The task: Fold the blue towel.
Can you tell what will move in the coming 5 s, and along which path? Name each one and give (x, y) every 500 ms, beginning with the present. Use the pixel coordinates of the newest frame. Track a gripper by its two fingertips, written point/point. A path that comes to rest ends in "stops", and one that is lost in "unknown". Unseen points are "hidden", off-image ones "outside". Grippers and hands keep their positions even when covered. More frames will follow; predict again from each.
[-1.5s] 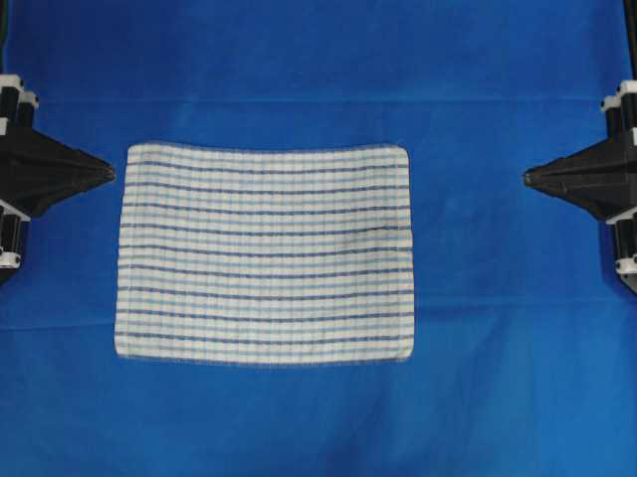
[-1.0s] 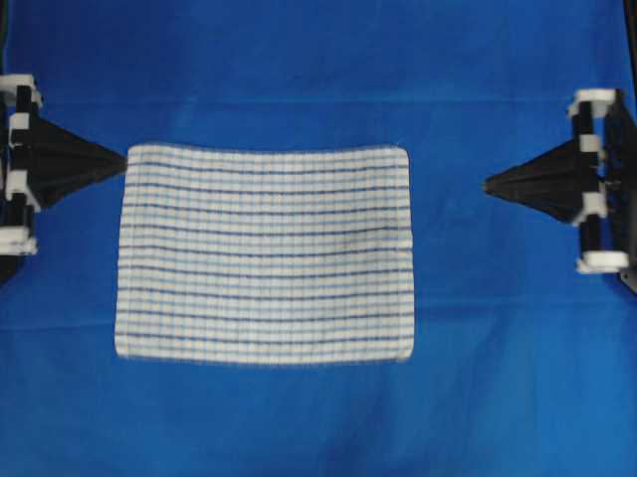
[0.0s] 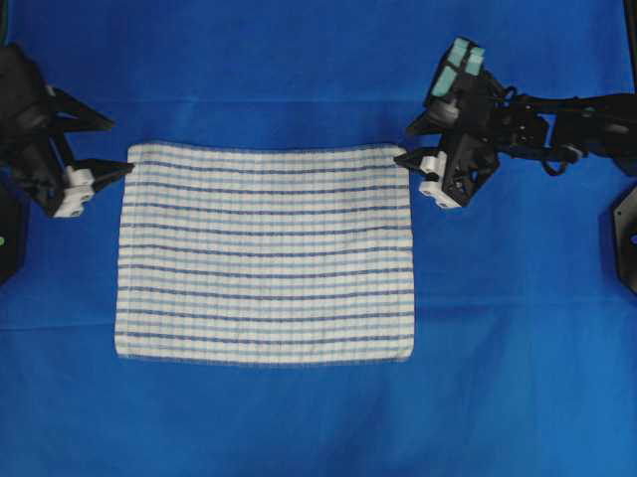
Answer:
blue and white striped towel: (265, 254) (265, 253) (266, 252) (266, 251) (266, 251) (266, 265) (264, 292) (262, 305) stops
robot's left gripper: (114, 123)/(136, 171) (134, 123)/(158, 166) (154, 137)/(161, 151) (151, 158)/(153, 163) (146, 151)/(148, 156) (143, 198)/(144, 203) (133, 282)/(133, 288) (123, 327)/(122, 333) (129, 310)/(124, 350) (138, 251)/(136, 300) (133, 230)/(135, 277)
robot's right gripper: (393, 171)/(412, 123) (392, 174)/(412, 130) (390, 161)/(398, 144) (390, 156)/(398, 139) (389, 149)/(396, 131) (384, 204)/(389, 184) (392, 309)/(393, 287) (398, 358)/(397, 335) (394, 368)/(393, 330) (383, 307)/(392, 251) (386, 283)/(398, 230)

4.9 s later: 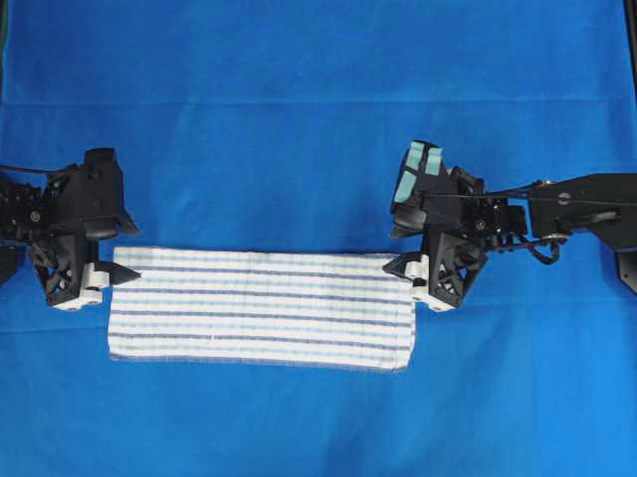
blue and white striped towel: (261, 308) (261, 306) (261, 305) (263, 287) (267, 240) (284, 200) (311, 177) (374, 174) (389, 179) (360, 185) (339, 189)
robot's left gripper: (137, 231)/(137, 279) (128, 224)/(133, 269) (128, 247)/(129, 252) (130, 241)/(130, 246) (116, 225)/(116, 231) (161, 240)/(161, 246) (259, 283)/(259, 290) (368, 313)/(367, 320) (399, 321)/(398, 328) (317, 314)/(317, 320) (317, 307)/(316, 328)
robot's right gripper: (384, 282)/(396, 228) (389, 283)/(402, 232) (394, 265)/(399, 248) (397, 257)/(401, 240) (410, 236)/(414, 216) (385, 134)/(393, 116) (372, 46)/(383, 29) (378, 24)/(390, 7) (380, 31)/(391, 15) (330, 38)/(339, 21) (327, 44)/(338, 25)

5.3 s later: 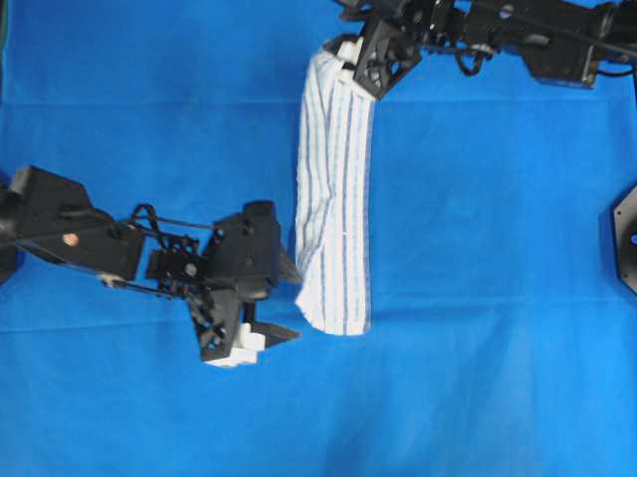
blue and white striped towel: (334, 190) (327, 191) (319, 192) (316, 193) (316, 193) (316, 193) (315, 195) (314, 199) (314, 202) (312, 225) (311, 254)
robot's left gripper: (301, 276)/(297, 339) (249, 208)/(244, 273) (176, 138)/(175, 208) (188, 92)/(200, 155) (241, 36)/(271, 87) (279, 42)/(308, 87) (300, 73)/(303, 79) (303, 58)/(306, 65) (294, 81)/(297, 87) (285, 167)/(287, 174) (278, 258)/(277, 266)
robot's right gripper: (321, 54)/(347, 5) (367, 89)/(388, 36) (410, 165)/(418, 106) (394, 127)/(413, 67) (371, 79)/(403, 33) (356, 89)/(387, 49) (360, 84)/(371, 69) (358, 72)/(369, 57) (355, 85)/(365, 68) (362, 190)/(367, 170) (366, 262)/(368, 240)

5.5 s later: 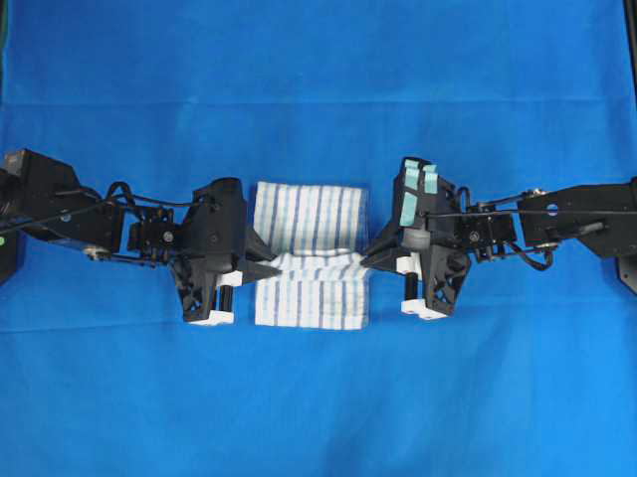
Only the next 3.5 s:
robot's left gripper: (279, 266)/(279, 274) (280, 261)/(274, 313) (247, 245)/(236, 304) (168, 198)/(156, 265) (80, 171)/(68, 240) (83, 184)/(73, 248) stops
robot's right gripper: (369, 274)/(371, 252) (366, 312)/(368, 254) (375, 305)/(375, 242) (437, 266)/(432, 190) (540, 234)/(536, 156) (541, 242)/(538, 173) stops

